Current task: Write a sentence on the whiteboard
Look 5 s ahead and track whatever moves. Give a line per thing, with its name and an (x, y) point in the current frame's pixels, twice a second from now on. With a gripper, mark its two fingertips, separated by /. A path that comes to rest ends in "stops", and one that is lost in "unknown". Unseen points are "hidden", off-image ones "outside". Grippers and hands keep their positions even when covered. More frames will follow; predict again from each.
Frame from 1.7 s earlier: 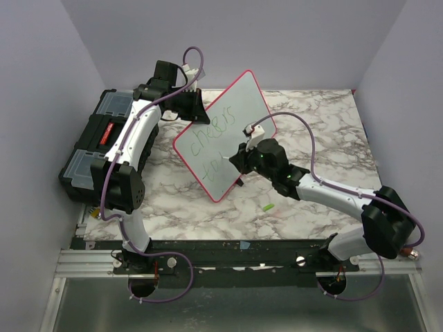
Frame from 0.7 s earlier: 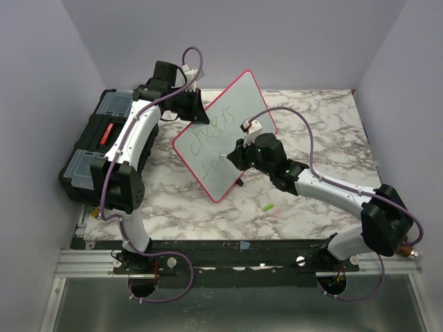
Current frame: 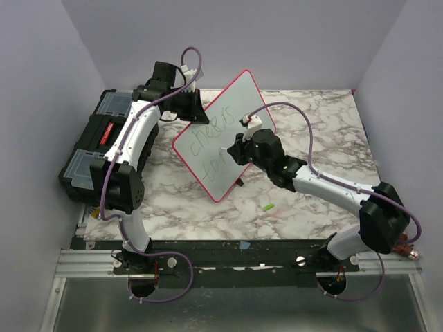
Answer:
white marker pen: (228, 149) (229, 151) (231, 153) (233, 155) (231, 156) (232, 154) (234, 151) (235, 147) (235, 144) (233, 146) (233, 154)
robot's right gripper: (229, 149)/(231, 148) (233, 157)/(235, 156) (236, 162)/(238, 161) (234, 153)/(235, 153) (232, 154)/(234, 154) (233, 153)/(234, 152) (234, 151)/(236, 150) (236, 145)/(237, 145) (235, 142)/(237, 142) (232, 146)/(234, 145) (234, 152)/(235, 152)

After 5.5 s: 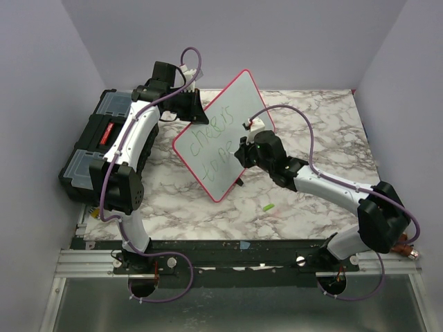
white marker pen: (235, 154) (236, 144) (240, 139) (238, 141) (238, 140) (238, 138) (237, 137) (238, 133) (240, 138) (240, 138) (238, 132)
robot's right gripper: (236, 153)/(238, 152) (236, 143)/(238, 142) (241, 137)/(243, 136) (239, 140)/(241, 139) (238, 138)/(239, 137) (240, 142)/(241, 142) (239, 139)/(240, 138) (236, 129)/(238, 129) (240, 138)/(242, 138) (241, 139)/(242, 138) (238, 127)/(240, 127)

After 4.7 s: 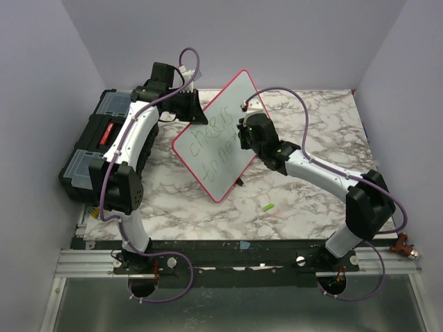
white marker pen: (239, 136) (237, 129) (250, 129) (246, 145) (243, 156) (242, 156) (240, 156) (238, 160) (235, 165) (232, 168) (236, 168)
robot's right gripper: (239, 133)/(241, 133) (239, 127)/(240, 126) (251, 128)/(253, 128) (249, 151)/(250, 151) (245, 155)/(246, 155) (244, 155)/(245, 154) (242, 155)/(244, 155) (240, 160)/(241, 159) (236, 164)/(237, 164) (232, 168)/(234, 167) (237, 167)/(239, 167)

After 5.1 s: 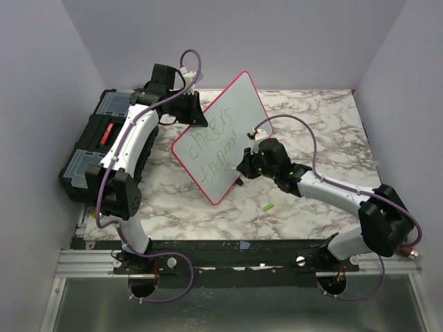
white marker pen: (237, 168) (236, 171) (235, 174) (242, 165) (239, 162) (237, 158) (239, 154) (239, 153) (238, 155) (239, 160) (241, 161)
robot's right gripper: (238, 167)/(240, 166) (238, 168)/(239, 168) (236, 172)/(238, 172) (244, 163)/(245, 163) (241, 161)/(243, 161) (239, 157)/(240, 157) (240, 152)/(242, 152) (241, 152)/(242, 151) (238, 152)/(239, 152) (240, 159)/(242, 159) (243, 163)/(244, 162)

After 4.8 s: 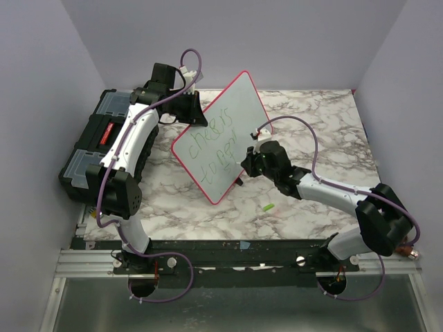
white marker pen: (241, 164) (242, 157) (244, 153) (244, 151) (244, 148) (242, 151) stops
robot's right gripper: (242, 163)/(243, 163) (242, 156)/(243, 156) (244, 152)/(246, 151) (249, 147)/(251, 147) (245, 147)/(246, 146) (242, 149)/(243, 149) (243, 154)/(244, 153) (243, 151)/(245, 150) (243, 149)/(245, 149) (242, 145)/(243, 145) (244, 149)/(246, 148)

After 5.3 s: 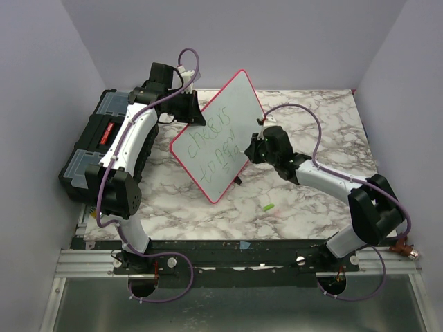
white marker pen: (245, 152) (246, 148) (245, 142) (245, 142) (247, 147) (247, 147) (246, 141) (247, 137) (251, 136) (254, 136) (250, 136)
robot's right gripper: (246, 151)/(247, 151) (248, 148)/(250, 148) (246, 137)/(247, 137) (245, 138)/(246, 138) (248, 148)/(249, 148) (248, 149)/(249, 149) (246, 138)/(247, 138) (246, 135)/(248, 135) (256, 129)/(257, 129) (255, 134)/(256, 134) (251, 135)/(252, 135)

